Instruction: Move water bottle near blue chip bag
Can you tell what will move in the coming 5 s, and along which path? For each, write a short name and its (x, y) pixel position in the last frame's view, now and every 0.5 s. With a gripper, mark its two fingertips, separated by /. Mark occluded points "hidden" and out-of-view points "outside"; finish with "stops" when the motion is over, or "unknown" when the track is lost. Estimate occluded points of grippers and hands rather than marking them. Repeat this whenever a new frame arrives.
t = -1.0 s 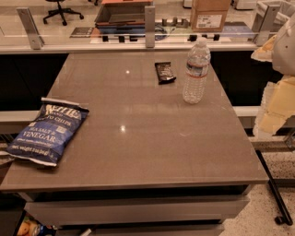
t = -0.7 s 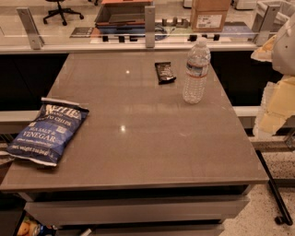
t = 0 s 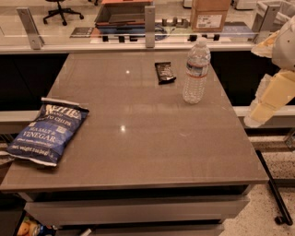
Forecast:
clear plastic water bottle: (196, 72) (196, 72) (196, 72) (196, 72) (196, 72) (196, 72) (196, 72) (196, 71) (195, 71) (191, 70) (182, 66)
robot gripper with yellow fingers: (248, 124)/(252, 51) (229, 116)/(244, 54) (213, 103)/(234, 50) (202, 93)/(225, 47) (195, 88)/(218, 48) (190, 84)/(207, 52) (187, 77)/(198, 56) (186, 72)/(193, 59) (185, 72)/(192, 59) (181, 70)/(188, 57) (171, 66)/(178, 53)

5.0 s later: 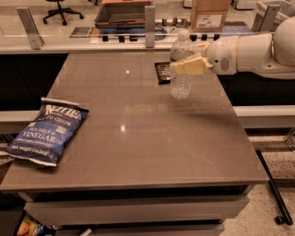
clear plastic water bottle: (182, 66) (167, 69) (147, 77) (131, 88) (116, 98) (107, 100) (98, 102) (93, 105) (88, 109) stops
robot gripper with yellow fingers: (171, 66)/(178, 53) (156, 69)/(163, 55) (136, 78)/(144, 63) (117, 89)/(127, 73) (102, 100)/(112, 83) (92, 103)/(103, 85) (82, 106)/(94, 87) (78, 109)/(89, 89) (73, 114)/(84, 95) stops

